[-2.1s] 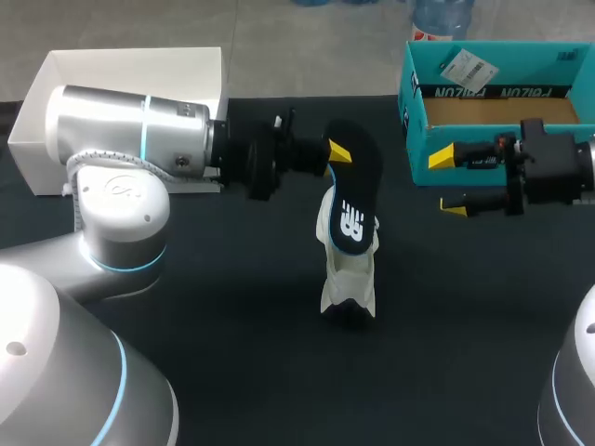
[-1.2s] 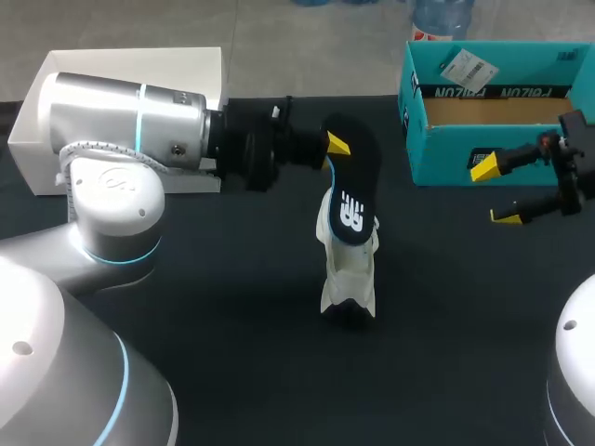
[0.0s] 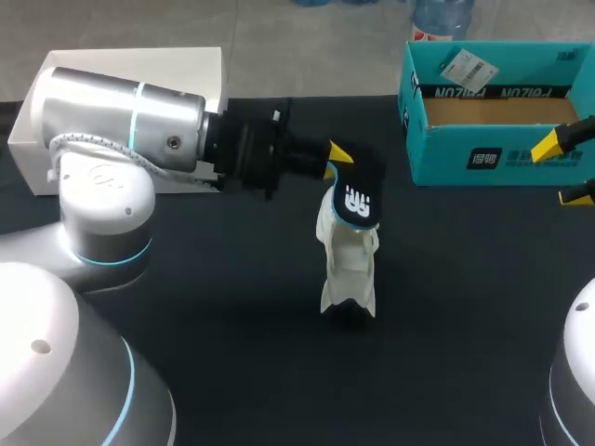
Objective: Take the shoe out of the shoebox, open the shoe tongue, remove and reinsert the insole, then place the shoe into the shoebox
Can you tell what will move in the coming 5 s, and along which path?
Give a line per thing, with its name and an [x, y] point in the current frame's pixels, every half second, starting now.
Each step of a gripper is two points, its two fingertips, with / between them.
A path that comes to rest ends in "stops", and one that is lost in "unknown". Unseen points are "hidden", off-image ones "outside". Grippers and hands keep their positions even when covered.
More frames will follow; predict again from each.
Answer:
black insole with blue underside: [358, 184] [347, 180] [348, 196] [348, 212] [347, 224] [345, 236] [344, 245] [345, 247] [345, 250] [349, 251] [355, 251]
robot's left gripper: [350, 162]/[349, 166] [339, 162]/[337, 167] [339, 162]/[338, 166] [341, 199]/[339, 203] [338, 225]/[336, 229] [335, 235]/[334, 239] [341, 243]/[339, 247] [342, 234]/[341, 238] [330, 240]/[328, 243] [339, 246]/[337, 250] [341, 232]/[340, 236]

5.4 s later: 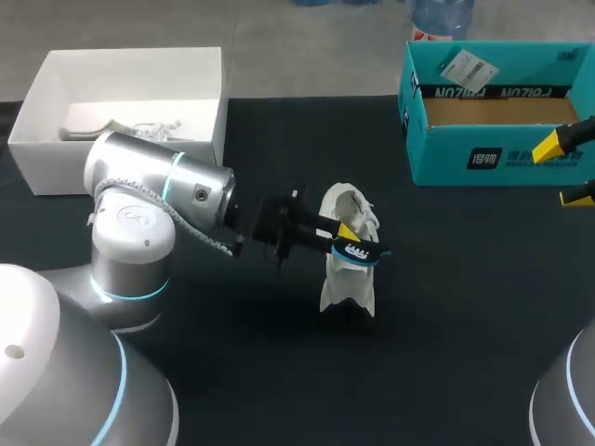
black insole with blue underside: [361, 250] [369, 256] [373, 258] [372, 258] [377, 257] [383, 258] [374, 255] [358, 247] [356, 253] [353, 254] [358, 251]
robot's left gripper: [358, 243]/[356, 247] [371, 249]/[370, 253] [370, 248]/[368, 252] [361, 246]/[360, 249] [374, 250]/[373, 254] [380, 253]/[379, 256] [375, 249]/[374, 253] [356, 242]/[355, 246] [352, 252]/[351, 256] [349, 254]/[348, 257] [352, 250]/[352, 253]

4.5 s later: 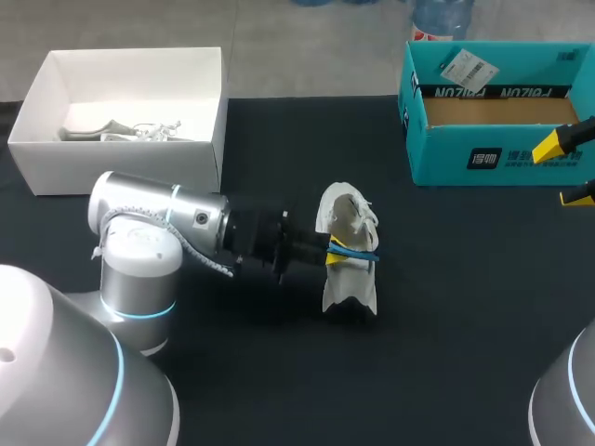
robot's left gripper: [349, 254]/[348, 257] [352, 250]/[352, 253] [359, 245]/[358, 257] [348, 250]/[348, 254] [354, 250]/[354, 253] [359, 245]/[359, 251] [354, 254]/[353, 258] [354, 249]/[354, 253] [359, 240]/[358, 256] [351, 258]/[351, 262] [357, 249]/[357, 252]

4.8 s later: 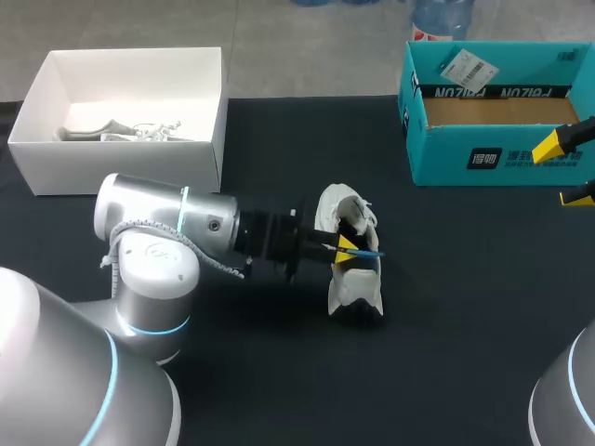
robot's left gripper: [356, 252]/[356, 255] [356, 250]/[355, 253] [354, 253]/[352, 266] [356, 255]/[355, 257] [357, 243]/[353, 263] [354, 265]/[354, 267] [353, 246]/[348, 266] [359, 226]/[337, 264] [343, 235]/[339, 239] [335, 231]/[334, 232] [335, 232]/[334, 232]

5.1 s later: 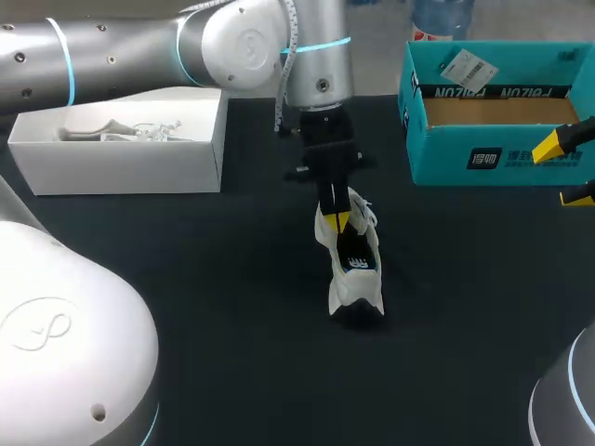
robot's left gripper: [338, 231]/[337, 231] [351, 250]/[351, 250] [349, 267]/[348, 267] [352, 279]/[351, 279] [352, 280]/[351, 280] [360, 288]/[359, 288] [365, 281]/[364, 281] [362, 294]/[361, 294] [362, 269]/[361, 269] [363, 272]/[362, 272] [363, 246]/[362, 247]

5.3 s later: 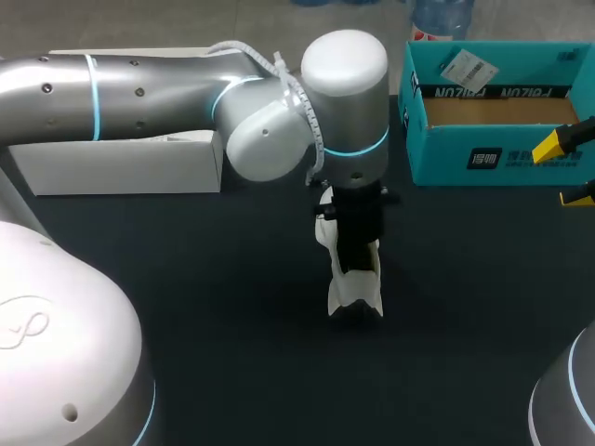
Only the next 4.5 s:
robot's left gripper: [360, 238]/[360, 239] [368, 237]/[340, 242] [376, 234]/[329, 242] [377, 233]/[330, 241] [375, 209]/[329, 219] [359, 187]/[337, 193] [345, 197]/[344, 197] [341, 218]/[340, 218] [347, 208]/[347, 208] [342, 225]/[341, 225]

